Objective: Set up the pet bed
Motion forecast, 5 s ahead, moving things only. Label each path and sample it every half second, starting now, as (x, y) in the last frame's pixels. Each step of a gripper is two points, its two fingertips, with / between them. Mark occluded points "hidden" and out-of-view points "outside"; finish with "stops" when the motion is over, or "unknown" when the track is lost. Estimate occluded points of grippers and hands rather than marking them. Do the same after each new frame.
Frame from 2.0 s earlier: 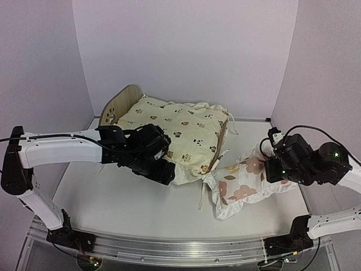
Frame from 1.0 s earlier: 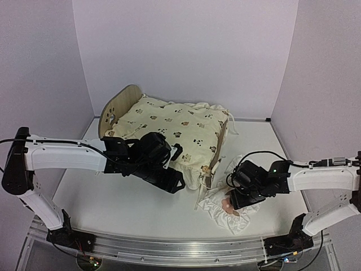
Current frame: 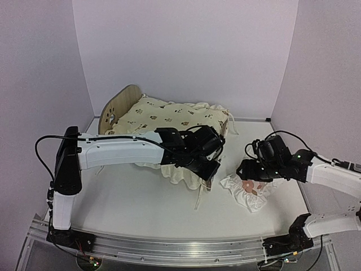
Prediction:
robot's left gripper: (204, 167)/(215, 174) (186, 165)/(198, 173) (185, 167)/(196, 174) (184, 168)/(195, 176) (184, 168)/(195, 176) (184, 168)/(196, 175) (182, 171)/(193, 179) (180, 195)/(190, 202) (189, 207)/(198, 213) (194, 207)/(201, 211) (196, 210)/(197, 211)
robot's right gripper: (238, 171)/(253, 174) (224, 151)/(234, 160) (227, 155)/(233, 163) (223, 153)/(227, 161) (221, 151)/(224, 157) (221, 154)/(222, 156) (220, 160)/(220, 160) (225, 190)/(225, 190) (234, 197)/(234, 197) (234, 198)/(234, 198) (232, 200)/(232, 200)

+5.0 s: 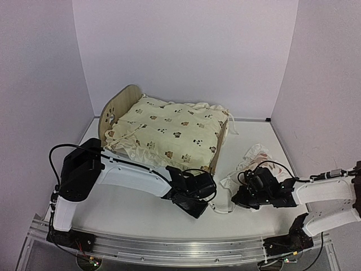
robot's left gripper: (197, 210)/(197, 210) (198, 204)/(198, 204) (195, 204)/(195, 204) (196, 200)/(196, 200) (197, 199)/(197, 199) (197, 198)/(197, 198) (196, 199)/(197, 199) (198, 198)/(198, 198) (198, 197)/(199, 197) (191, 191)/(203, 199) (174, 192)/(189, 205)
robot's right gripper: (233, 199)/(233, 199) (217, 197)/(220, 197) (219, 202)/(227, 201) (210, 203)/(217, 195) (202, 207)/(210, 193) (198, 196)/(206, 183) (198, 197)/(203, 189) (198, 197)/(200, 193) (199, 197)/(199, 196) (200, 192)/(200, 192) (203, 178)/(203, 178)

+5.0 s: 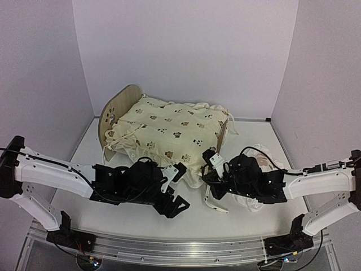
robot's left gripper: (173, 193)/(189, 206) (194, 197)/(204, 209) (209, 201)/(216, 208) (212, 203)/(212, 204) (202, 186)/(202, 186) (208, 182)/(208, 182) (209, 183)/(209, 183) (206, 182)/(206, 183) stops
robot's right gripper: (204, 177)/(204, 177) (213, 179)/(213, 179) (214, 181)/(214, 181) (215, 181)/(215, 181) (213, 186)/(213, 186) (213, 185)/(213, 185) (213, 186)/(213, 186) (210, 196)/(213, 194) (211, 201)/(218, 194) (215, 182)/(220, 179) (207, 182)/(211, 179)

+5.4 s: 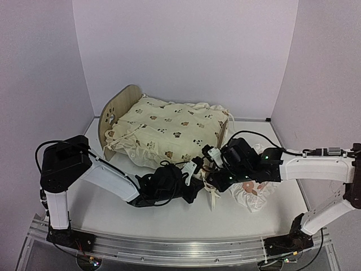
robot's left gripper: (204, 184)/(204, 184) (204, 184)/(204, 184) (203, 184)/(204, 184) (203, 183)/(204, 184) (204, 182)/(204, 183) (201, 181)/(205, 183) (195, 180)/(204, 187) (194, 192)/(204, 203) (202, 190)/(211, 200) (208, 191)/(208, 191) (209, 189)/(209, 189)
robot's right gripper: (207, 181)/(211, 178) (203, 183)/(208, 179) (204, 184)/(208, 180) (205, 184)/(209, 180) (206, 184)/(208, 183) (207, 184)/(207, 184) (208, 180)/(208, 180) (207, 179)/(207, 179) (207, 178)/(207, 178) (207, 177)/(207, 177) (212, 176)/(212, 176)

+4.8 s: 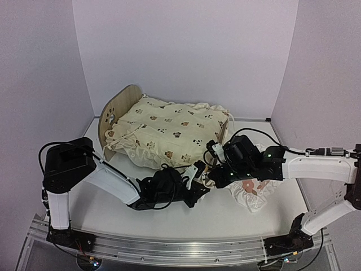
robot's left gripper: (208, 189)/(208, 189) (209, 187)/(209, 187) (205, 184)/(205, 184) (203, 184)/(204, 185) (187, 201)/(187, 201) (185, 201)/(186, 201) (185, 188)/(185, 188) (186, 193)/(186, 194) stops
robot's right gripper: (210, 176)/(210, 176) (213, 174)/(213, 174) (213, 170)/(213, 170) (213, 168)/(213, 168) (217, 141)/(217, 141) (209, 157)/(220, 156) (207, 171)/(215, 170) (204, 163)/(214, 162) (204, 166)/(214, 165) (211, 166)/(215, 166) (214, 163)/(214, 163)

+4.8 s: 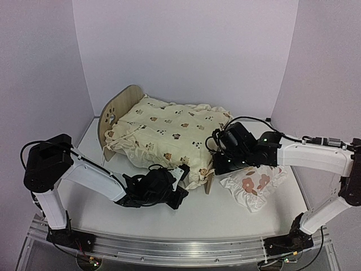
robot's left gripper: (187, 193)/(187, 193) (180, 199)/(180, 199) (180, 198)/(180, 198) (167, 200)/(177, 206) (132, 164)/(145, 166) (127, 149)/(136, 150) (127, 144)/(135, 144) (124, 143)/(132, 143) (106, 145)/(120, 144) (108, 153)/(122, 152) (111, 157)/(126, 156)
robot's right gripper: (214, 166)/(214, 166) (213, 147)/(213, 147) (214, 139)/(214, 139) (221, 132)/(232, 131) (230, 104)/(239, 110) (224, 109)/(227, 113) (226, 109)/(228, 112) (222, 126)/(224, 131) (236, 104)/(239, 111) (225, 118)/(226, 121) (221, 118)/(220, 120)

